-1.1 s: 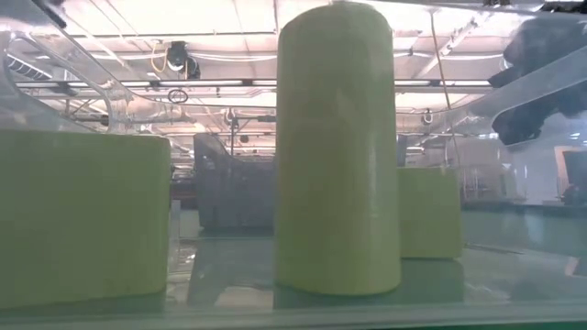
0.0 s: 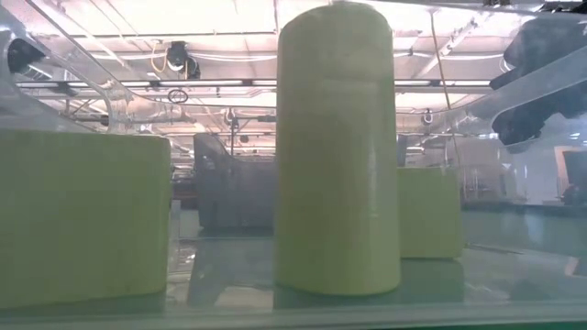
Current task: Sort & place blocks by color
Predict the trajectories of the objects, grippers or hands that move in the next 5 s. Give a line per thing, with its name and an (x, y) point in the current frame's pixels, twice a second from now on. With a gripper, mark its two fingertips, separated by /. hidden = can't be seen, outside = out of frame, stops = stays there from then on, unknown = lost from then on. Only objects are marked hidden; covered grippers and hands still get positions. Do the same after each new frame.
robot's left gripper: (77, 154)/(57, 146) (132, 124)/(122, 116) (150, 103)/(147, 97) (151, 118)/(154, 114) (144, 116)/(152, 110) (129, 122)/(139, 114) stops
robot's right gripper: (501, 101)/(484, 122) (501, 101)/(484, 122) (501, 101)/(484, 122) (501, 101)/(484, 122) (501, 101)/(484, 122) (501, 101)/(484, 122) (501, 101)/(484, 122) (501, 101)/(484, 122) (502, 95)/(480, 108) (464, 52)/(453, 61) (444, 53)/(444, 59)

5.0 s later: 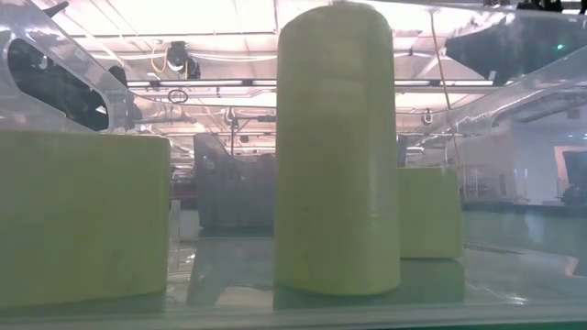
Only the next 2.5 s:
robot's right gripper: (444, 53)/(444, 59) (456, 51)/(464, 55) (461, 57)/(471, 57) stops

